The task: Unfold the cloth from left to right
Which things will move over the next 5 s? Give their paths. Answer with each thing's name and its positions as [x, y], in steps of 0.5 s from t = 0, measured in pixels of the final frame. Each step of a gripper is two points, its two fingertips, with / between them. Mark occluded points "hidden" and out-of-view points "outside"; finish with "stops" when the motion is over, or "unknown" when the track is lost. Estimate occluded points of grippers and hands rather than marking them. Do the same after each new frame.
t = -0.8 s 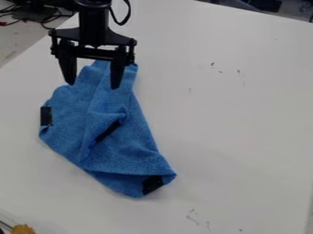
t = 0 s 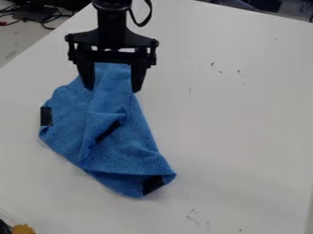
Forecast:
blue cloth with black tape: [106, 128] [106, 128] [106, 128] [106, 128] [106, 128] [106, 128] [106, 126] [108, 125] [129, 125] [151, 123] [155, 123]
black robot gripper: [90, 90]/[135, 92] [97, 116]/[140, 113] [87, 114]/[127, 111] [79, 119]/[117, 115] [80, 129]/[114, 125] [90, 132]/[105, 131] [92, 112]/[101, 111] [135, 87]/[144, 86] [192, 90]/[200, 88] [228, 98]/[237, 95] [225, 96]/[241, 94]

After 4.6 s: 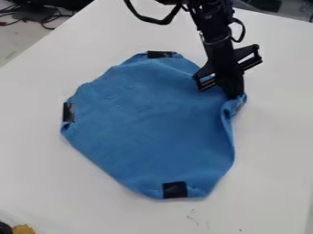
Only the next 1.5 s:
black robot gripper: [232, 99]/[241, 96] [223, 96]/[241, 93] [213, 92]/[240, 91] [203, 88]/[240, 88]

